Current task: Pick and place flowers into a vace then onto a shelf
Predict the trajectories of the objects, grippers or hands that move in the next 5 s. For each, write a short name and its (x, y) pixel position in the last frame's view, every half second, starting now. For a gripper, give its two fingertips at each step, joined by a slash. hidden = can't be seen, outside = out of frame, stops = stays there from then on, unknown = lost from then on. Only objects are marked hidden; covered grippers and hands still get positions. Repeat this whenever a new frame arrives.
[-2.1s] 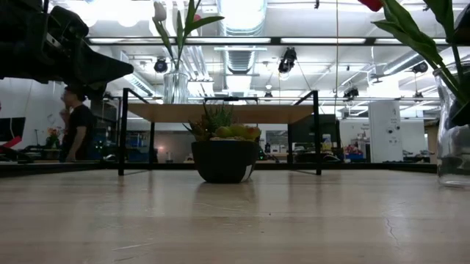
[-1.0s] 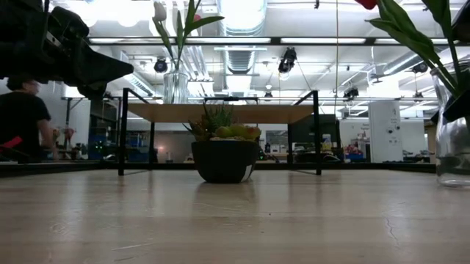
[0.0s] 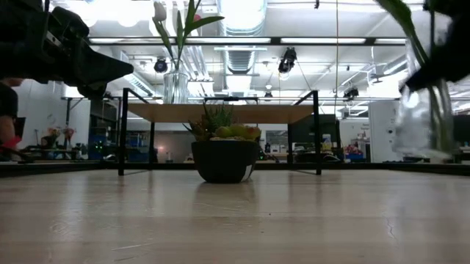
glass vase with red tulip: (422, 76) (347, 35) (284, 19) (273, 36) (262, 53) (253, 67) stops
robot's left gripper: (129, 64)/(129, 64) (129, 64)/(129, 64) (128, 64)/(128, 64) (129, 64)/(129, 64) (128, 67)/(128, 67) (128, 68)/(128, 68) (128, 68)/(128, 68) (128, 68)/(128, 68) (129, 63)/(129, 63) (124, 61)/(124, 61) (112, 44)/(112, 44)
robot's right gripper: (407, 88)/(402, 94) (336, 29)/(333, 36) (276, 17)/(278, 24) (247, 49)/(250, 55) (246, 68)/(250, 73) (245, 73)/(249, 79) (250, 68)/(255, 76) (290, 30)/(288, 43) (331, 42)/(327, 54) (354, 48)/(348, 61) (360, 57)/(353, 69)

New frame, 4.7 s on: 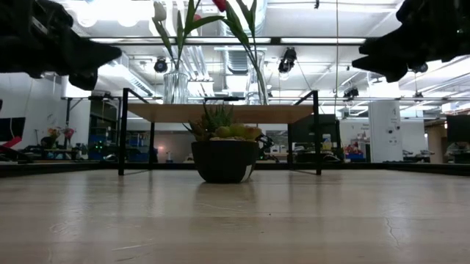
robot's right gripper: (357, 51)/(351, 63) (371, 46)/(359, 61) (378, 62)/(367, 75) (375, 63)/(373, 64) stops

